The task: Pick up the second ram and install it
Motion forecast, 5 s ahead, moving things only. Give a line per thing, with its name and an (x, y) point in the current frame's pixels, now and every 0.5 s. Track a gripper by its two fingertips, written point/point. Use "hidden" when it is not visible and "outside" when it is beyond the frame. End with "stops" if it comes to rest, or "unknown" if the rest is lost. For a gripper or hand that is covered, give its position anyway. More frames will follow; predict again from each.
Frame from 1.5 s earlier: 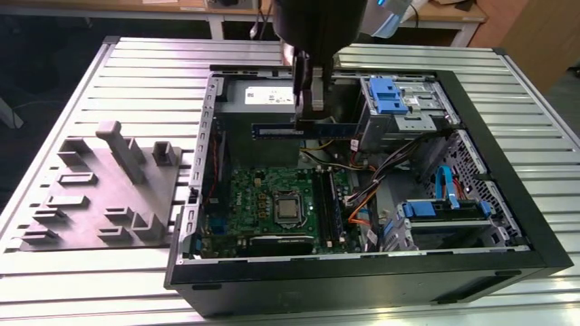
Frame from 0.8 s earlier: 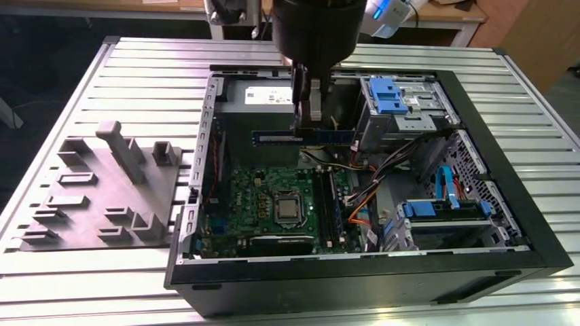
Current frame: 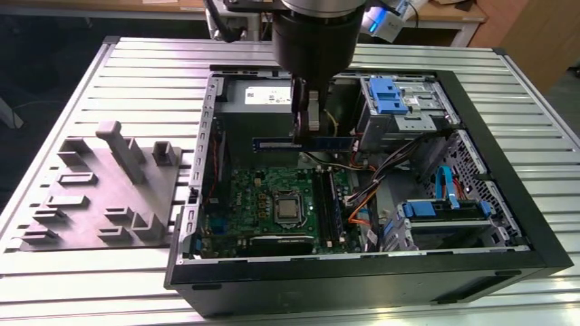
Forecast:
blue RAM stick: (303, 144) (301, 148) (300, 151) (297, 154) (293, 156) (292, 159) (290, 161) (289, 163) stops
gripper: (301, 145)/(302, 146) (301, 149)/(301, 149) (300, 153)/(300, 153) (296, 155)/(296, 156) (292, 156)/(292, 157) (290, 159)/(290, 160) (289, 162)/(289, 163) (287, 164)/(287, 165) stops

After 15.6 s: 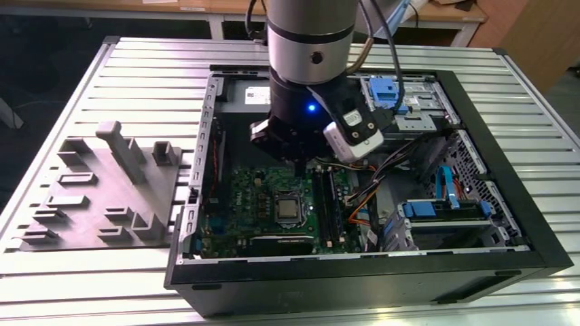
blue RAM stick: (300, 172) (313, 172) (323, 173) (331, 174) (335, 175) (335, 177) (335, 178) (334, 180) stops
gripper: (302, 175)/(301, 175) (312, 175)/(312, 175) (323, 175)/(322, 176) (333, 176)/(332, 176) (335, 177)/(334, 177) (335, 177)/(334, 177) (335, 178)/(334, 178) (334, 179)/(333, 179) stops

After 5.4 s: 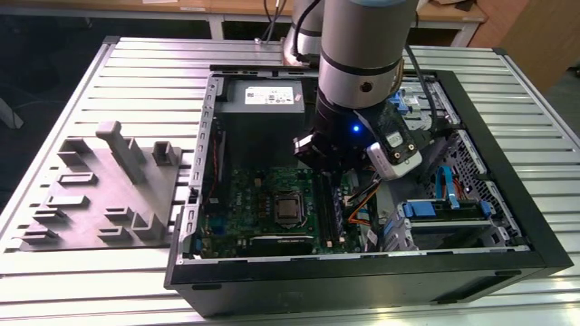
blue RAM stick: (333, 186) (333, 187) (333, 189) (333, 190) (332, 191) (332, 192) (331, 193) stops

